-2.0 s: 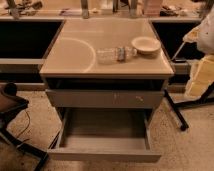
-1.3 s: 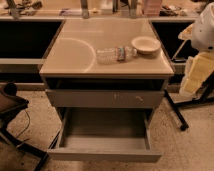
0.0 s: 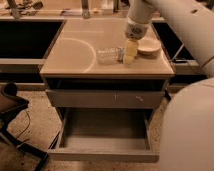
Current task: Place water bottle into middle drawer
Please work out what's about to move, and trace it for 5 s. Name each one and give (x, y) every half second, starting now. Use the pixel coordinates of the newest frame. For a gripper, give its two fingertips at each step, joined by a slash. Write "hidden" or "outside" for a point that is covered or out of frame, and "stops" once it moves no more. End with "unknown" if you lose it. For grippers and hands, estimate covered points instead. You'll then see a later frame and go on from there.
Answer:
clear plastic water bottle: (116, 54) (114, 56) (113, 57) (112, 59) (112, 59) (112, 59) (111, 59) (118, 58) (147, 53) (174, 54) (183, 65)
yellow two-finger gripper: (127, 66)/(130, 42) (124, 68)/(128, 43) (122, 71)/(125, 45) (120, 73)/(123, 47) (119, 73)/(121, 48) (117, 73)/(119, 51) (116, 69)/(118, 54) (123, 67)/(124, 52) (154, 66)/(156, 48) (182, 69)/(185, 49) (190, 79)/(193, 59)

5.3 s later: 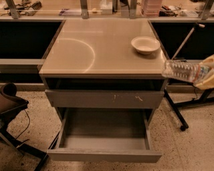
clear plastic water bottle: (189, 72) (183, 93) (180, 96) (161, 112) (142, 127) (128, 129) (124, 129) (123, 128) (121, 127) (119, 127) (119, 131)
yellow two-finger gripper: (195, 86)/(199, 66) (189, 105)/(193, 89) (187, 108)/(190, 92) (167, 124)/(170, 108) (147, 140)/(150, 124) (135, 141)/(136, 125) (130, 141)/(132, 126) (126, 140)/(130, 126) (123, 139)/(128, 125) (121, 138)/(125, 126) (122, 140)/(124, 128)

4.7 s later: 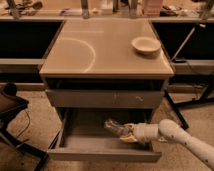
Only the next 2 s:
clear plastic water bottle: (118, 128) (119, 131) (119, 131) (118, 131) (116, 132)
yellow two-finger gripper: (121, 139)/(124, 126) (122, 140)/(124, 128) (122, 140)/(124, 128) (122, 142)/(125, 126) (123, 148)/(126, 121)

